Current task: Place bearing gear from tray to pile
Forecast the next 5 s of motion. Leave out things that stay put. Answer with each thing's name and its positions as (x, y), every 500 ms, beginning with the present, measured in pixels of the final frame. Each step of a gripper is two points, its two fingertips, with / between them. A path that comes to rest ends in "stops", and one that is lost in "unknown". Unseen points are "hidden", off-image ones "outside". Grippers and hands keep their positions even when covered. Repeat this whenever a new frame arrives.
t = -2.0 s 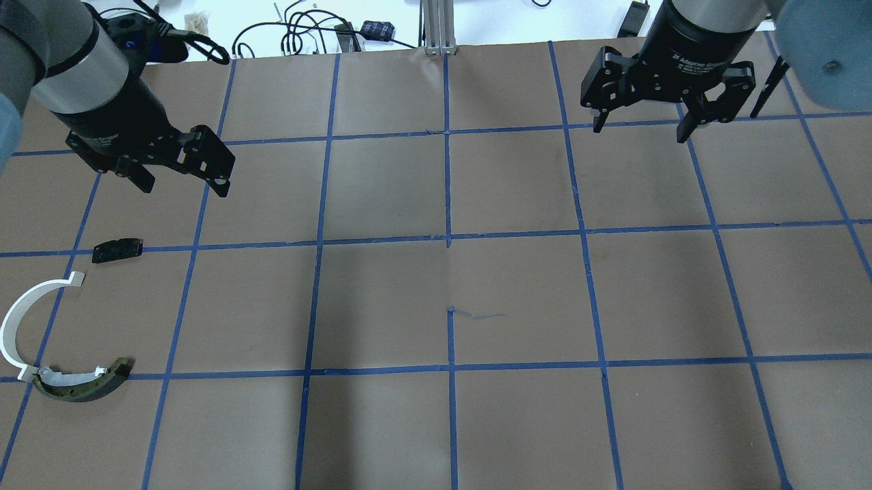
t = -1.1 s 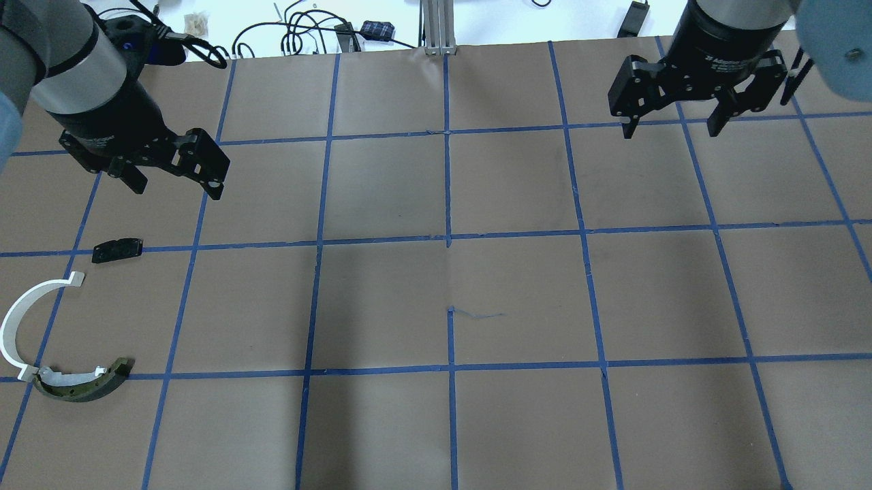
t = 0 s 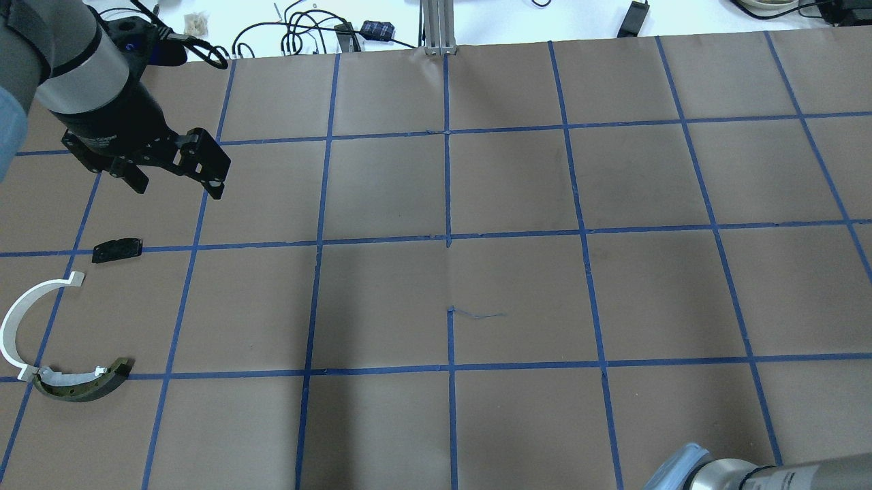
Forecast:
small black bearing gear: hidden hidden hidden hidden hidden hidden hidden hidden hidden (578, 211) (472, 239)
robot's right gripper: outside outside outside outside outside outside outside outside (775, 193)/(796, 194) (563, 210)/(580, 210) (450, 238)/(465, 237)

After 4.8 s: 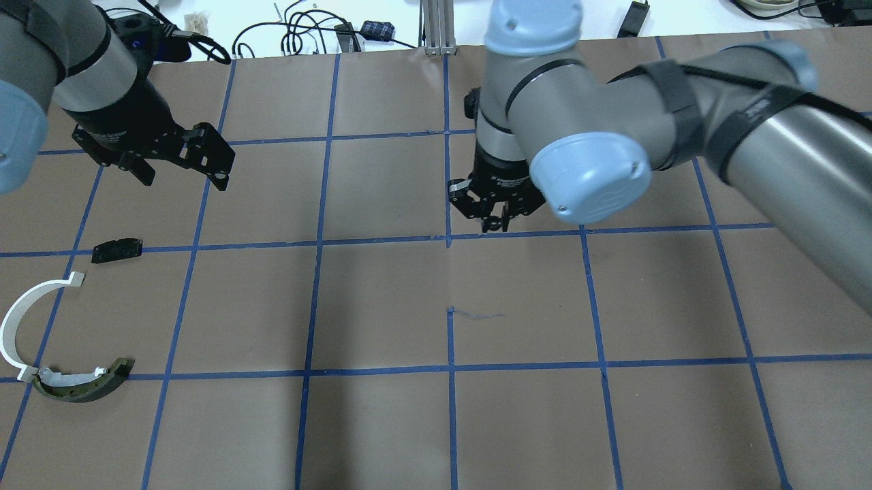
small black bearing gear: (495, 225) (445, 257) (443, 265) (446, 269) (448, 274) (448, 274) (448, 274) (448, 274) (448, 274) (448, 274) (439, 258)
robot's left gripper: (156, 180)/(223, 185) (162, 183)/(228, 187) (168, 185)/(233, 189) (183, 189)/(247, 192) (297, 200)/(354, 203) (381, 228)/(432, 234) (417, 255)/(465, 266) (424, 265)/(469, 277) (425, 268)/(467, 280) (438, 271)/(456, 276) (434, 260)/(446, 263)
robot's right gripper: (492, 227)/(508, 226) (436, 260)/(450, 257) (442, 277)/(457, 274) (472, 232)/(518, 220) (635, 189)/(691, 162) (810, 181)/(870, 155) outside outside outside outside outside

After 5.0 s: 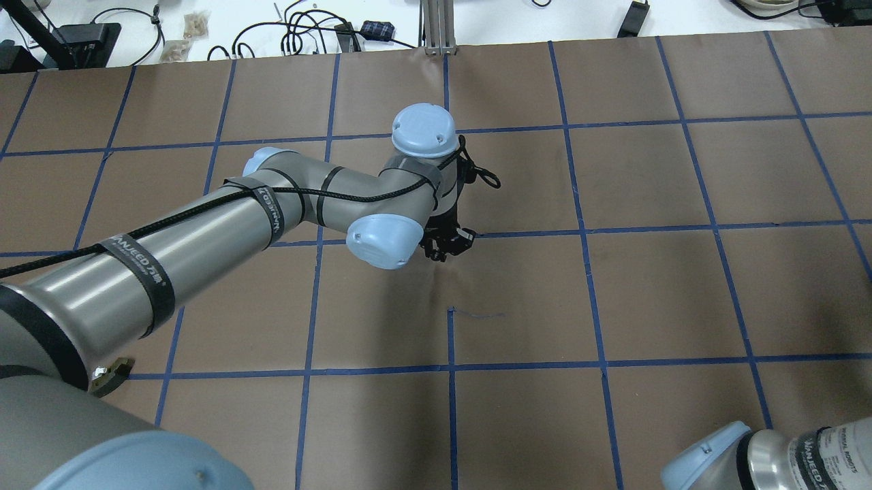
small black bearing gear: (437, 256) (327, 209) (196, 200) (114, 230) (63, 290) (80, 300) (94, 304) stops
small black bearing gear: hidden hidden hidden hidden (712, 157) (510, 189) (407, 274) (359, 284) (324, 291) (312, 291) (309, 291)
robot's left gripper: (430, 255)/(442, 258) (329, 198)/(341, 198) (195, 199)/(208, 198) (79, 252)/(92, 252) (59, 293)/(71, 292) (78, 301)/(90, 300) (82, 302)/(100, 299) (75, 266)/(122, 262) (147, 211)/(197, 213) (213, 221)/(265, 216) (258, 256)/(309, 245)
robot's right gripper: outside outside outside outside (704, 158)/(721, 156) (495, 198)/(508, 198) (438, 246)/(454, 245) (445, 233)/(483, 229) (571, 186)/(634, 177) (674, 153)/(751, 147) (629, 127)/(708, 127)

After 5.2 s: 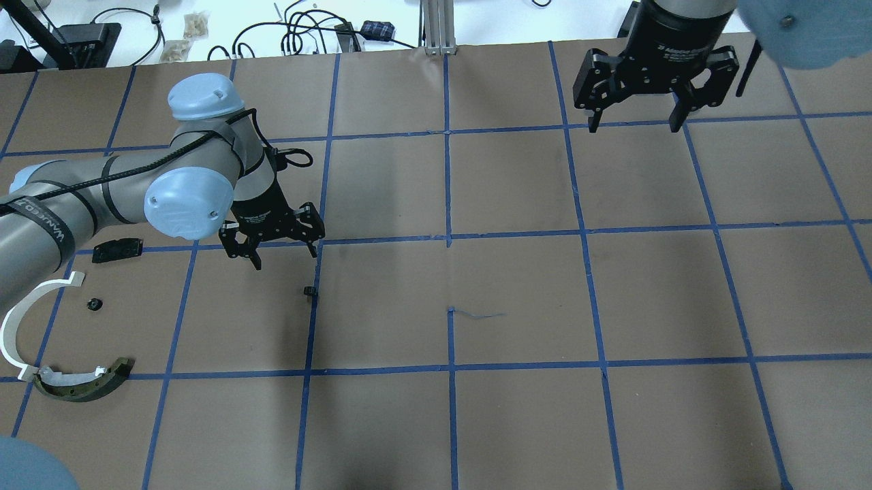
small black bearing gear: (309, 291) (309, 291) (309, 291) (309, 291) (309, 291) (304, 288) (287, 267) (168, 255) (89, 295) (91, 302) (100, 301)
robot's left gripper: (262, 266)/(312, 255) (268, 285)/(317, 275) (281, 294)/(327, 284) (285, 298)/(327, 290) (291, 298)/(323, 292) (300, 296)/(313, 294) (271, 266)/(284, 264) (157, 261)/(169, 260) (86, 300)/(97, 299) (87, 305)/(98, 305) (90, 305)/(103, 305)
robot's right gripper: (596, 128)/(671, 127) (599, 107)/(674, 102) (597, 100)/(672, 95) (593, 91)/(667, 87) stops

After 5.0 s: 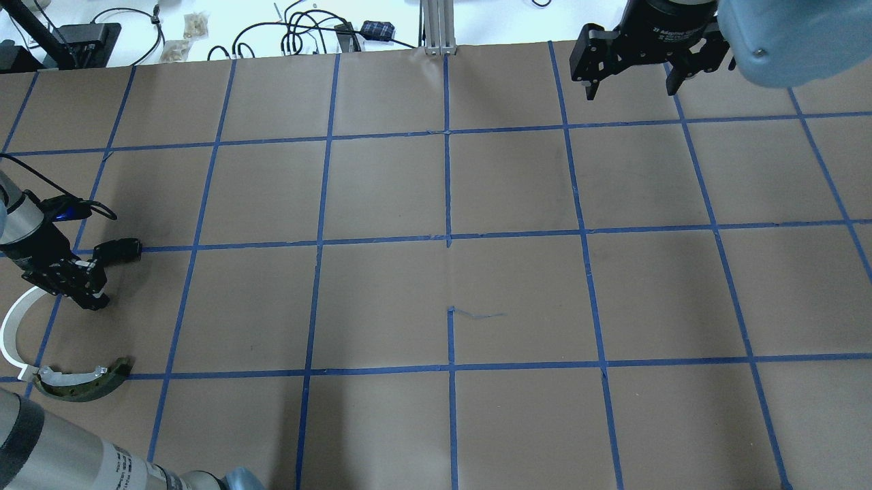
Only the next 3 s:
robot's left gripper: (89, 305)/(104, 304) (78, 282)/(113, 281) (91, 210)/(138, 209) (110, 166)/(173, 163) (159, 167)/(228, 167) (180, 179)/(248, 181) (177, 183)/(246, 185)
robot's right gripper: (593, 94)/(667, 89) (592, 94)/(667, 89) (591, 105)/(665, 100) (587, 104)/(660, 100) stops

